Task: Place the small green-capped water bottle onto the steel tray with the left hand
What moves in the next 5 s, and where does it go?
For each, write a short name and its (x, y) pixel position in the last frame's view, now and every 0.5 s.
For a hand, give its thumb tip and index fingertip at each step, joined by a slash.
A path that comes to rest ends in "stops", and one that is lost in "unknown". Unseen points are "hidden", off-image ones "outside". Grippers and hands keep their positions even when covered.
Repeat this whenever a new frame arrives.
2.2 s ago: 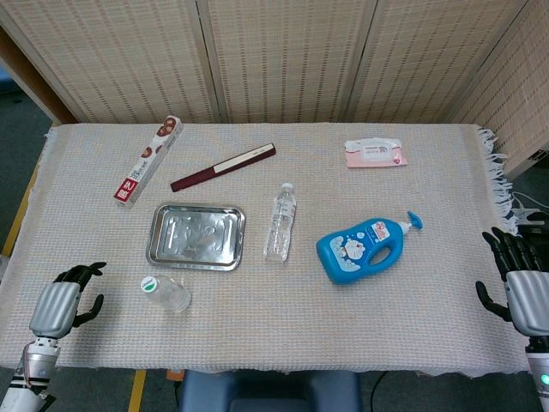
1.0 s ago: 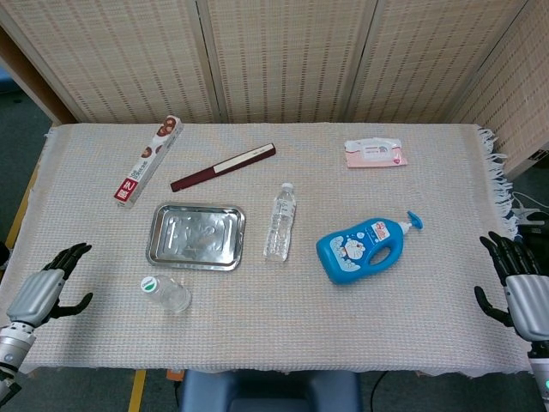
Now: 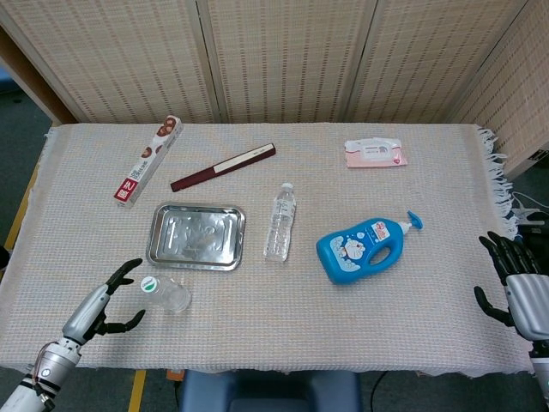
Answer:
small green-capped water bottle: (166, 294) (166, 294) (170, 294) (177, 295) (173, 297) (132, 272) (100, 245) (121, 241) (130, 239) (118, 238) (138, 238)
left robot hand: (144, 311)/(142, 260) (159, 307)/(153, 259) (173, 312)/(166, 264) (182, 311)/(177, 267) (180, 304)/(179, 276) (140, 282)/(140, 255) (110, 257)/(110, 229) (127, 247)/(127, 224) (130, 248)/(134, 222) (122, 255)/(126, 220) (136, 245)/(143, 220)

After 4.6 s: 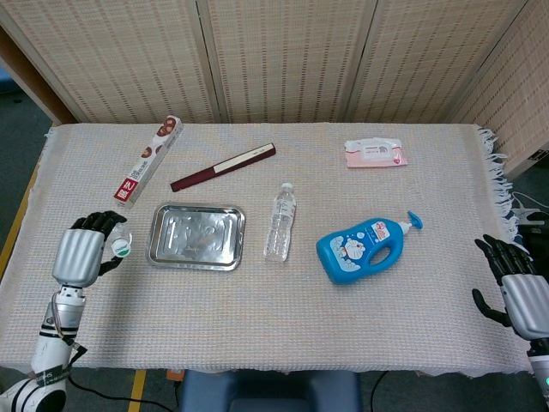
small green-capped water bottle: (118, 238) (142, 238) (140, 218) (151, 238) (142, 207) (152, 236) (155, 226) (175, 227) (189, 230) stops
left robot hand: (123, 255)/(126, 220) (140, 242)/(147, 220) (144, 225)/(147, 201) (157, 245)/(160, 222) (149, 216)/(151, 191) (158, 243)/(162, 221) (161, 235)/(165, 211) (181, 235)/(185, 211) (197, 236)/(200, 214) (196, 235)/(199, 215) (190, 236)/(190, 201)

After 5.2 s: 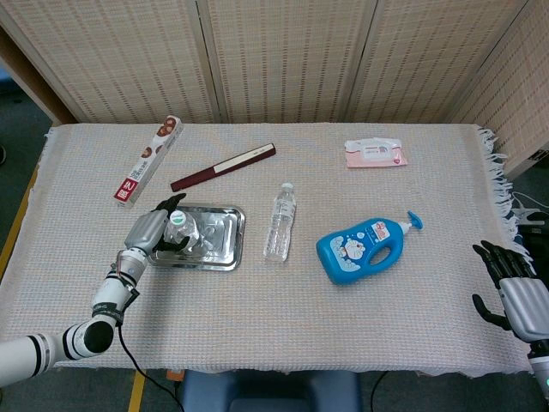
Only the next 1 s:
left robot hand: (188, 237)/(185, 194) (182, 238)/(180, 197) (161, 231)/(163, 191)

